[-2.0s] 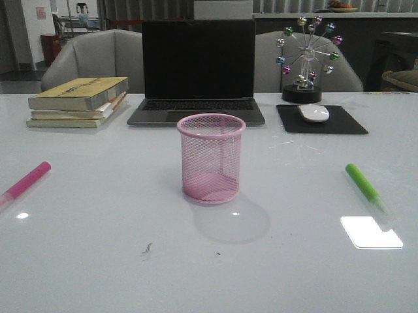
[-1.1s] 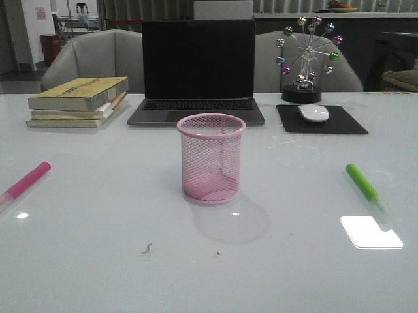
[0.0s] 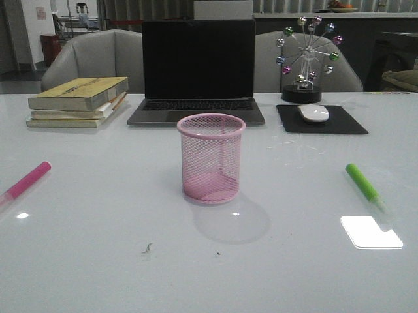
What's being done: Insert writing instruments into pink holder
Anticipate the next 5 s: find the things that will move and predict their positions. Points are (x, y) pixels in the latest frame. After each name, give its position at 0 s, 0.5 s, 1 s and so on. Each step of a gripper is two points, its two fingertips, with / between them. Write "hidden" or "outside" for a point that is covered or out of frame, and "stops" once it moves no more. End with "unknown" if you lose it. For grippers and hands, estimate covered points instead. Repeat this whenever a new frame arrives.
robot's right gripper: outside outside outside outside outside outside outside (417, 107)/outside (372, 125)/(407, 128) (338, 170)/(369, 173) (342, 185)/(372, 185)

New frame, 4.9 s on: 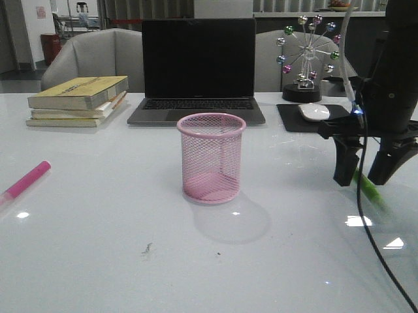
green highlighter pen: (369, 191) (364, 186) (349, 120) (306, 38) (273, 57) (243, 98) (214, 139) (208, 147) stops
robot's right gripper: (342, 184)/(373, 185) (349, 186)/(366, 186) (326, 126)/(343, 128) (294, 5)/(311, 6) (221, 26)/(239, 26) (192, 86)/(209, 81) (191, 93)/(214, 88) outside outside outside outside

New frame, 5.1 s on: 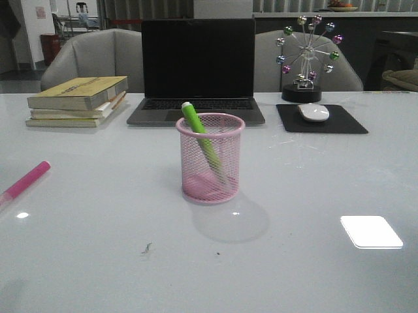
pink highlighter pen: (21, 186) (21, 186) (21, 186) (21, 186) (21, 186) (36, 152) (60, 95) (85, 38) (132, 45) (183, 68) (205, 87)
robot's left gripper: outside/(8, 23) (11, 99)/(47, 101) (14, 144)/(48, 146) (18, 170)/(51, 171) (21, 175)/(53, 176) (31, 182)/(49, 182) (39, 167)/(52, 168) (86, 32)/(98, 33) outside (203, 34)/(216, 33) (212, 71)/(225, 70)

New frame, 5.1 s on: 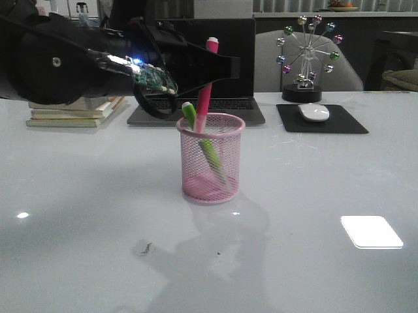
pink highlighter pen: (205, 90) (205, 140) (205, 148) stops
robot's left gripper: (211, 70)/(226, 69) (191, 12)/(222, 6) outside outside outside outside stops

